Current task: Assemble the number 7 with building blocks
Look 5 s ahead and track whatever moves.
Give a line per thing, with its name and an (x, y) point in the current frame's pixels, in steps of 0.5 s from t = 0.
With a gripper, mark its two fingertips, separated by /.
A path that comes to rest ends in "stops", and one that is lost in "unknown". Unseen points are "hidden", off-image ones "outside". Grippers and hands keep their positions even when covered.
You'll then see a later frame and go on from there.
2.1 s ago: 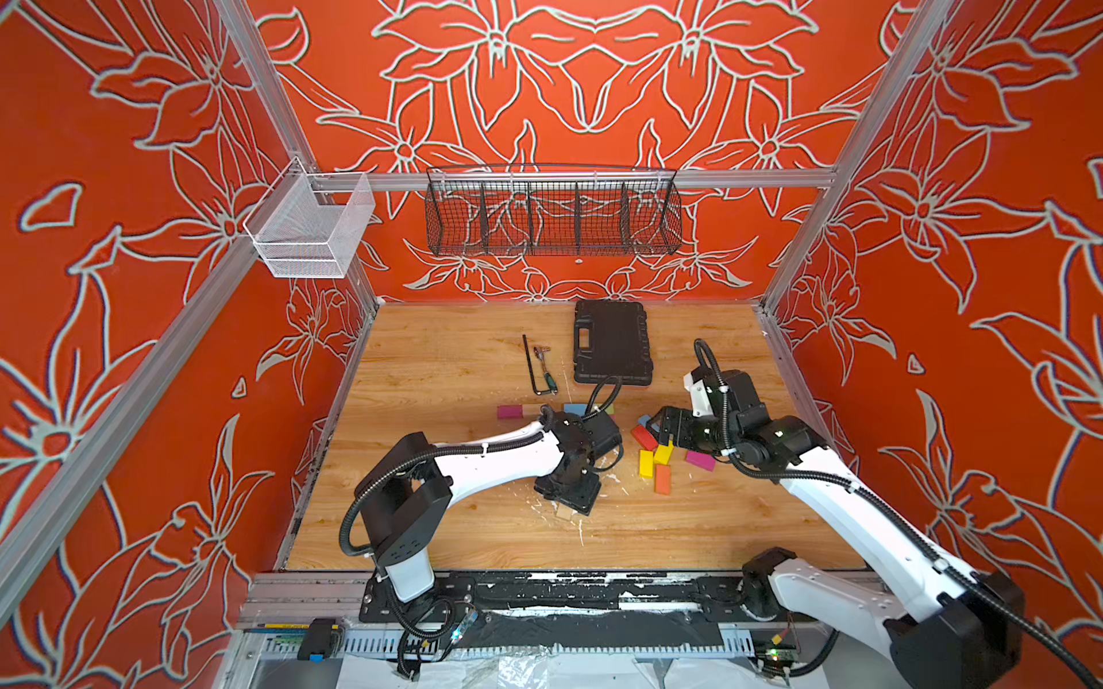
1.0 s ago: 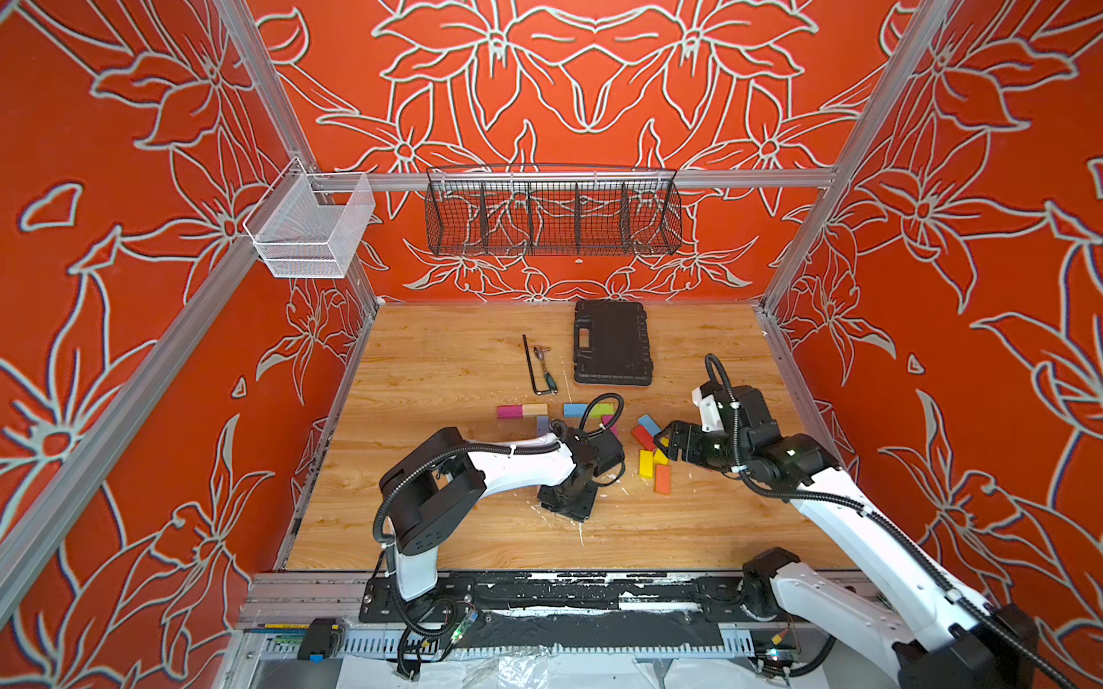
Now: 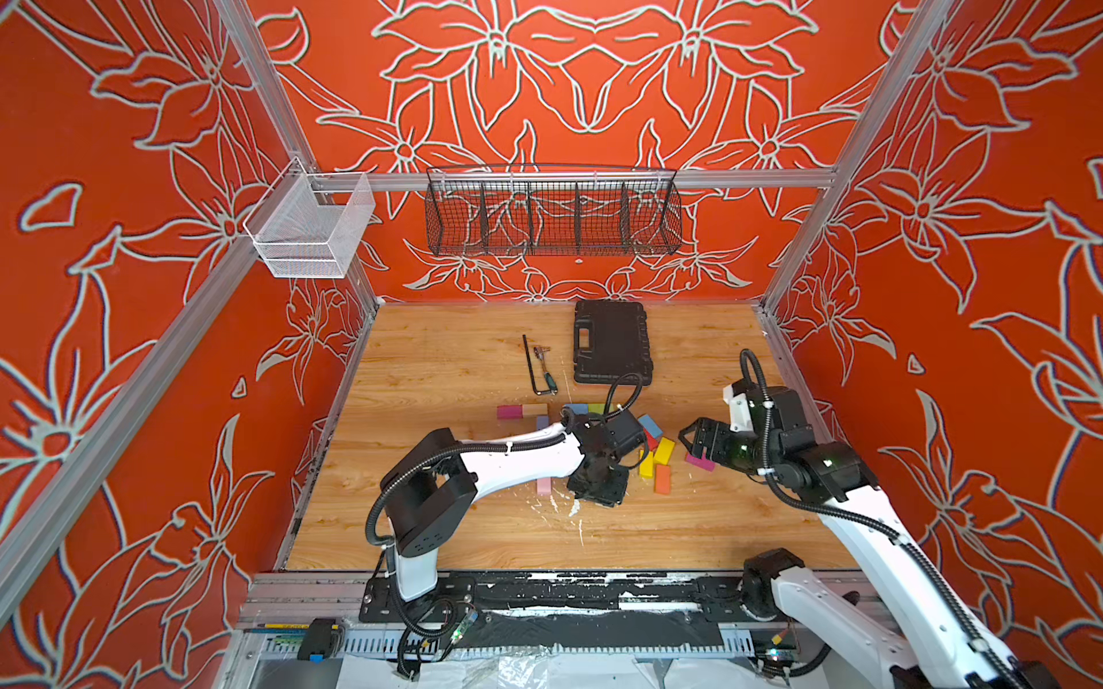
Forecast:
left gripper: (582, 494)/(605, 501) (589, 470)/(612, 474) (591, 466)/(616, 470) (591, 464)/(617, 466) (587, 466)/(620, 469) (569, 459)/(614, 465) (529, 430)/(546, 444) (506, 422)/(506, 441) stops
right gripper: (689, 451)/(679, 434) (689, 450)/(679, 432) (690, 448)/(678, 432) (691, 449)/(679, 432) (691, 451)/(679, 434) (684, 462)/(671, 446) (645, 474)/(644, 453) (613, 479)/(614, 455) (606, 479)/(606, 456) (607, 474)/(607, 454) (607, 468)/(607, 449)

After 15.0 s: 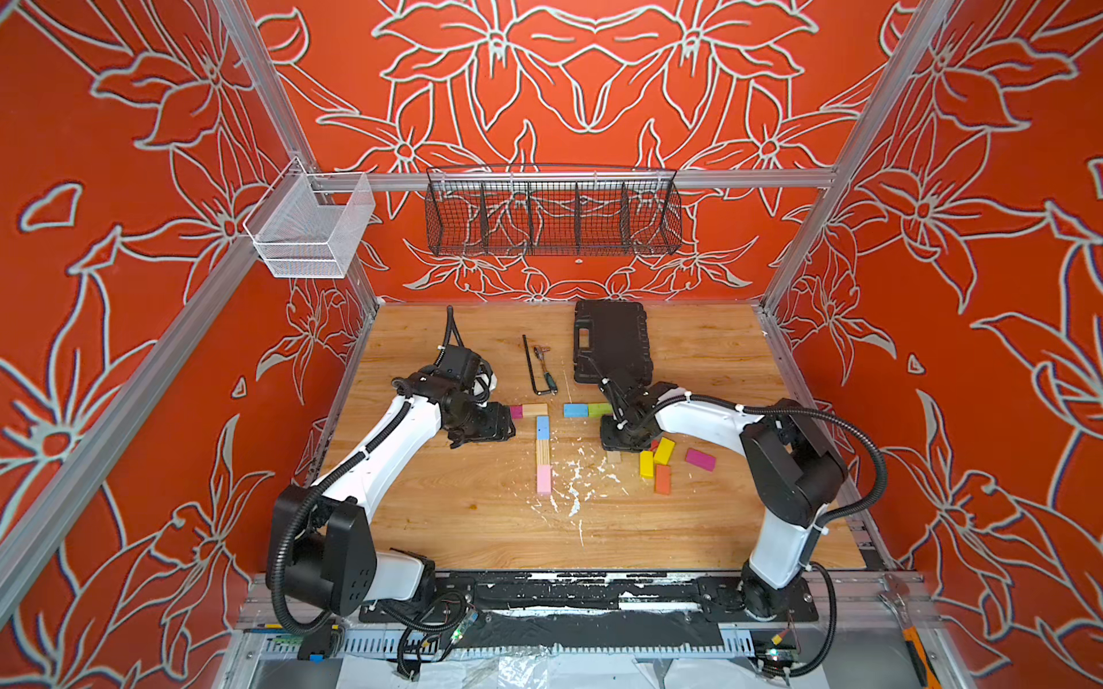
orange block: (662, 479) (662, 479) (662, 479) (662, 479) (662, 479) (665, 480) (670, 481) (670, 480) (655, 476) (623, 481) (617, 478)
right gripper: (607, 448)/(607, 431) (628, 451)/(629, 433) (650, 455)/(652, 435) (659, 467)/(667, 452) (655, 478)/(670, 473) (656, 479)/(674, 477) (661, 481)/(679, 480) (662, 480)/(679, 479) (646, 477)/(663, 476) (615, 482)/(632, 480) (608, 480)/(627, 478)

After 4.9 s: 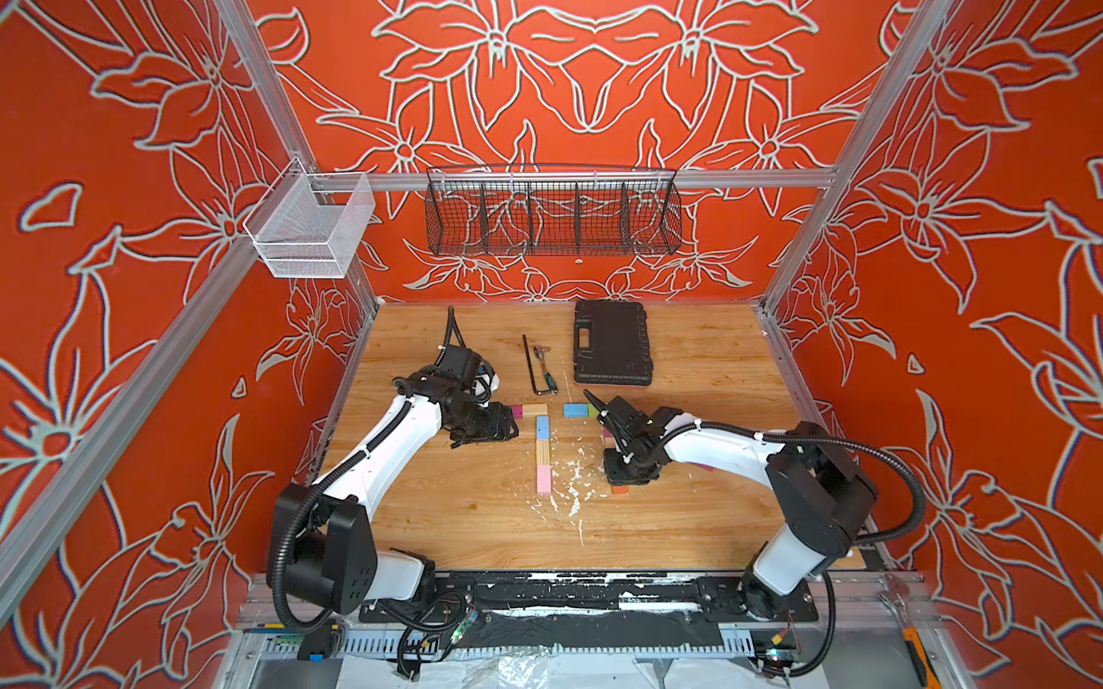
left gripper: (515, 417)/(515, 436) (515, 417)/(515, 436) (515, 417)/(515, 436) (519, 411)/(522, 433) (568, 429)/(574, 451) (607, 443)/(613, 468) (620, 445)/(626, 472) (625, 444)/(632, 471) stops
right gripper: (608, 481)/(627, 479) (607, 479)/(627, 477) (603, 469)/(622, 462) (645, 439)/(641, 422) (662, 438)/(653, 421) (669, 446)/(659, 429) stops

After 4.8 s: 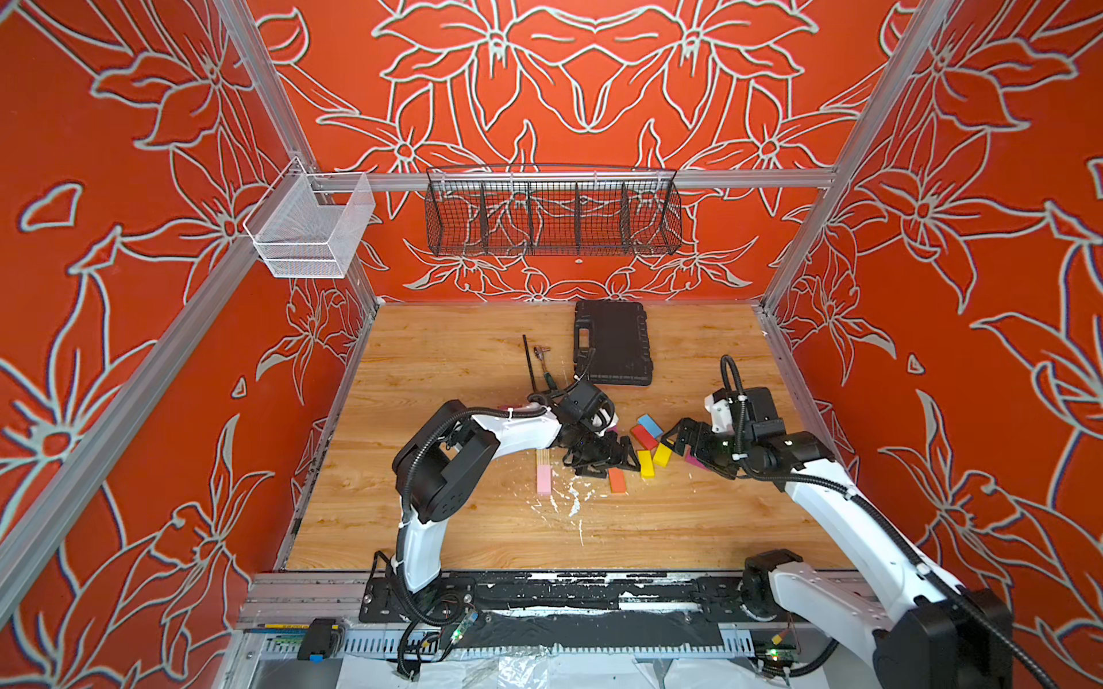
yellow block: (664, 451) (664, 451) (664, 451) (664, 451) (664, 451) (664, 451) (664, 451) (664, 451) (666, 454) (675, 459) (684, 460)
magenta block: (700, 460) (700, 460) (700, 460) (700, 460) (700, 460) (700, 460) (700, 460) (700, 460) (703, 461) (714, 466) (722, 470)
left gripper: (629, 441)/(638, 470) (629, 441)/(638, 470) (629, 441)/(638, 470) (629, 441)/(638, 470) (590, 413)/(596, 439) (541, 377)/(543, 400) (494, 391)/(498, 413) (491, 403)/(495, 424) stops
right gripper: (672, 451)/(660, 436) (672, 452)/(660, 437) (672, 453)/(660, 437) (672, 453)/(660, 438) (673, 442)/(661, 426) (674, 427)/(662, 412) (651, 425)/(654, 415) (632, 425)/(660, 420) (641, 439)/(669, 433) (656, 444)/(679, 440) (654, 428)/(677, 425)

